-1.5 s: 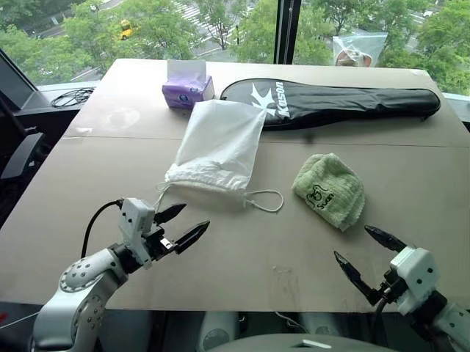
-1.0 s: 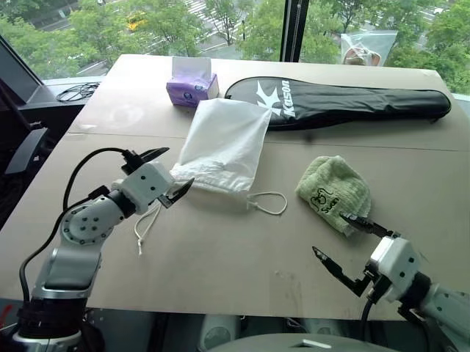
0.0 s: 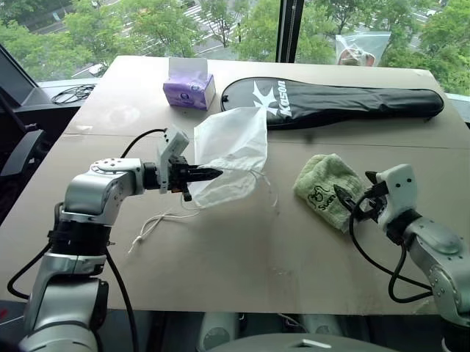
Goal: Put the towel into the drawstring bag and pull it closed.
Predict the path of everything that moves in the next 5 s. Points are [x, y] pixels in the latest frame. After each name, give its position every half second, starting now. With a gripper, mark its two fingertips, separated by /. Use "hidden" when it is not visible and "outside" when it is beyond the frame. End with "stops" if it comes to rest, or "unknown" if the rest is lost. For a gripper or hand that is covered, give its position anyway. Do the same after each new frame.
white drawstring bag: [231, 155] [248, 150] [266, 146] [267, 131] [264, 120] [263, 128] [256, 123] [270, 125] [254, 141] [252, 140] [238, 134]
green towel: [330, 191] [312, 191] [294, 192] [285, 193] [286, 185] [285, 180] [277, 168] [281, 168] [273, 189] [271, 192] [257, 176]
left gripper: [222, 172]/[222, 173] [246, 170]/[246, 172] [270, 169]/[270, 171] [282, 165]/[282, 168] [282, 172]/[282, 174] [287, 148]/[287, 150] [272, 191]/[272, 193] [293, 182]/[293, 183] [270, 156]/[270, 158] [258, 166]/[258, 169] [260, 179]/[260, 181]
right gripper: [333, 185]/[365, 172] [313, 187]/[333, 178] [293, 189]/[302, 183] [282, 188]/[286, 183] [280, 176]/[283, 172] [279, 175]/[283, 170] [283, 166]/[286, 162] [285, 167]/[289, 163] [272, 185]/[277, 181] [279, 196]/[285, 193] [265, 182]/[270, 178]

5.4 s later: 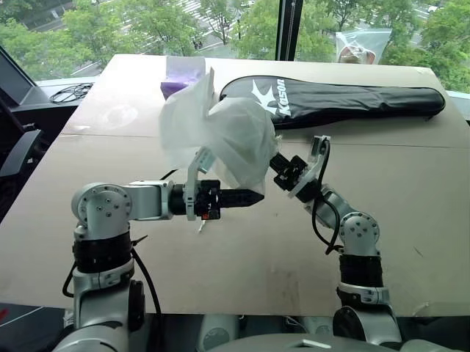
white drawstring bag: [220, 134] [245, 106] [261, 130] [236, 158] [233, 171] [236, 181] [235, 170] [224, 166] [212, 174] [221, 167] [246, 147]
green towel: [246, 144] [272, 143] [284, 165] [259, 161] [250, 172] [247, 185] [247, 175] [244, 169] [216, 181] [223, 172] [240, 156]
left gripper: [264, 196]/[264, 198] [272, 158]/[272, 160] [260, 161]/[260, 164] [276, 176]/[276, 178] [279, 172]/[279, 173] [282, 171]/[282, 173] [279, 162]/[279, 165] [254, 160]/[254, 163] [251, 162]/[251, 165] [250, 156]/[250, 158] [238, 149]/[237, 152]
right gripper: [261, 149]/[264, 146] [278, 159]/[281, 157] [292, 171]/[295, 169] [270, 159]/[273, 156] [258, 175]/[260, 172] [248, 190]/[250, 187] [252, 183]/[256, 176] [272, 181]/[283, 164] [225, 183]/[232, 170] [266, 177]/[279, 159] [290, 174]/[307, 157]

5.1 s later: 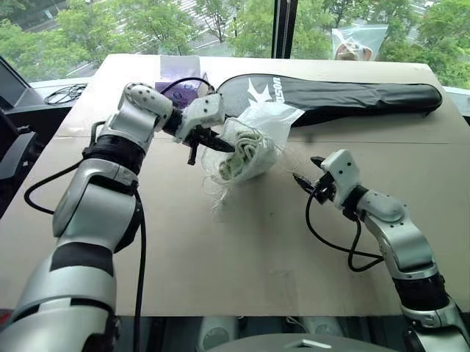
white drawstring bag: [251, 142] [267, 142] [267, 143] [265, 145] [263, 148] [264, 153] [261, 152] [258, 152] [256, 152] [262, 119] [285, 81]
green towel: [243, 153] [250, 148] [251, 153] [247, 159] [244, 165] [246, 175] [247, 177] [251, 176] [252, 176] [259, 123] [280, 101]
left gripper: [235, 148]/[234, 150] [242, 151]/[242, 153] [236, 136]/[243, 145] [224, 121]/[240, 138] [210, 119]/[231, 139] [187, 144]/[210, 161] [175, 160]/[199, 175] [198, 168]/[214, 193] [206, 163]/[213, 169] [154, 65]/[157, 67] [175, 52]/[178, 54]
right gripper: [292, 173]/[310, 158] [275, 181]/[297, 161] [275, 182]/[293, 168] [281, 181]/[292, 173] [275, 184]/[289, 175] [265, 196]/[278, 184] [273, 181]/[278, 177] [302, 164]/[305, 161] [324, 156]/[327, 154] [387, 76]/[391, 74] [406, 100]/[409, 98]

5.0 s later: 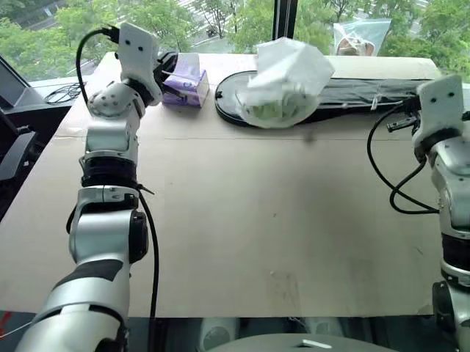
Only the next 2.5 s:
white drawstring bag: [285, 81] [301, 90] [302, 101] [292, 127] [291, 126] [295, 145]
green towel: [280, 101] [301, 96] [302, 105] [291, 132] [290, 132] [294, 159]
left gripper: [175, 52]/[178, 54] [164, 20]/[167, 22] [149, 3]/[153, 5] [162, 86]/[164, 88] [138, 94]/[141, 96] [197, 154]/[199, 156]
right gripper: [406, 100]/[409, 98] outside outside [441, 126]/[445, 123] outside [431, 194]/[435, 191]

